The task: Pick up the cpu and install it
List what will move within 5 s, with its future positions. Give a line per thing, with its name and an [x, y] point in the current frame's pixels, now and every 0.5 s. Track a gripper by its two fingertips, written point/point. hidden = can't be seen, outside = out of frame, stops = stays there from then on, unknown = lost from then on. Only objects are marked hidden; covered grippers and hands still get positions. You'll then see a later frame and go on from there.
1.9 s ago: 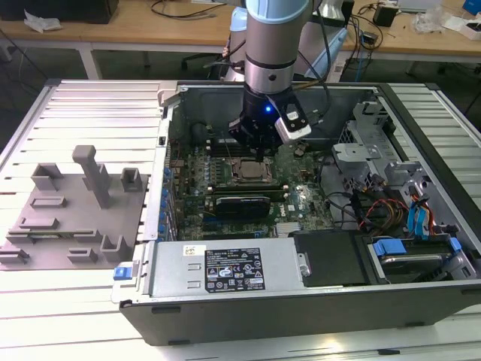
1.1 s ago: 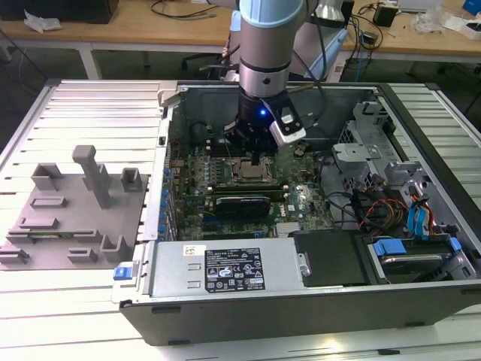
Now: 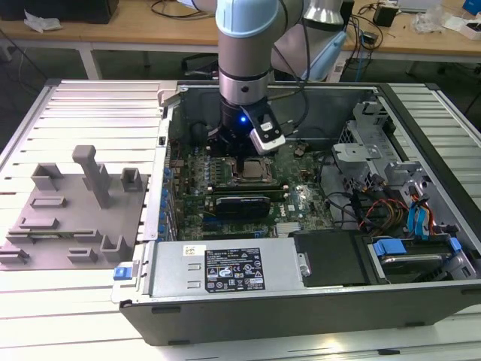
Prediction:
gripper: [240, 168]/[240, 168] [236, 170]/[236, 170] [235, 171]/[235, 171] [235, 171]/[235, 171] [235, 170]/[235, 170] [235, 169]/[235, 169] [235, 165]/[235, 165] [243, 165]/[242, 165] [252, 164]/[251, 164] stops

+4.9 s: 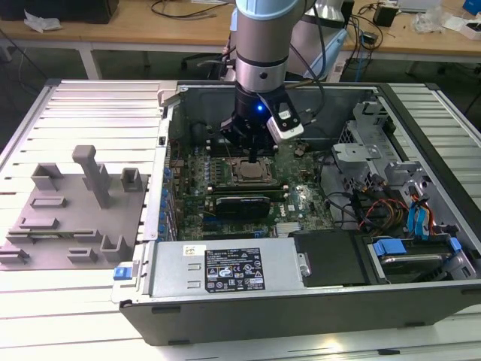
gripper: [252, 161]/[252, 161] [252, 161]/[252, 161] [252, 161]/[252, 161] [242, 161]/[242, 161] [241, 161]/[241, 161] [241, 159]/[241, 159] [241, 157]/[241, 157] [242, 155]/[241, 155] stops

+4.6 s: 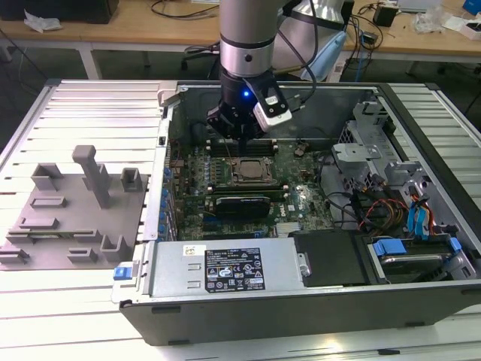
gripper: [242, 152]/[242, 152] [242, 152]/[242, 152] [242, 152]/[242, 152] [240, 152]/[240, 152] [234, 152]/[234, 152] [232, 152]/[231, 152] [229, 152]/[228, 152] [224, 152]/[224, 152] [222, 152]/[221, 152] stops

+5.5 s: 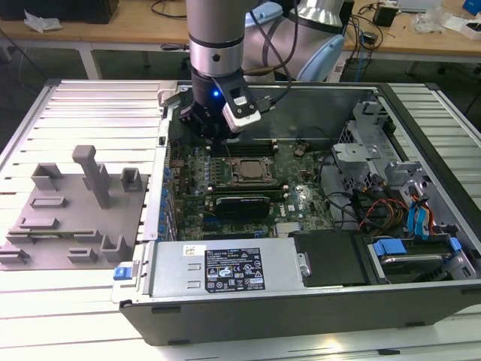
thin metal CPU socket lever: [228, 149] [228, 149] [228, 149] [228, 149] [228, 149] [232, 148] [240, 150] [247, 151] stops
gripper: [217, 152]/[217, 152] [217, 149]/[216, 149] [216, 143]/[216, 143] [216, 140]/[216, 140] [218, 140]/[218, 140] [227, 140]/[227, 140] [237, 140]/[237, 140] [242, 140]/[242, 140] [243, 142]/[242, 142] [243, 145]/[243, 145] [245, 149]/[245, 149]

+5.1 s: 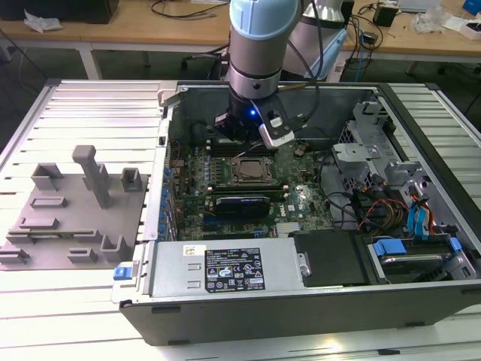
gripper: [246, 150]/[245, 150] [246, 149]/[246, 149] [248, 151]/[248, 151] [251, 151]/[250, 151] [250, 152]/[250, 152] [250, 152]/[249, 152] [249, 152]/[249, 152] [250, 153]/[250, 153] [250, 153]/[250, 153] [252, 155]/[251, 155] [253, 157]/[253, 157]

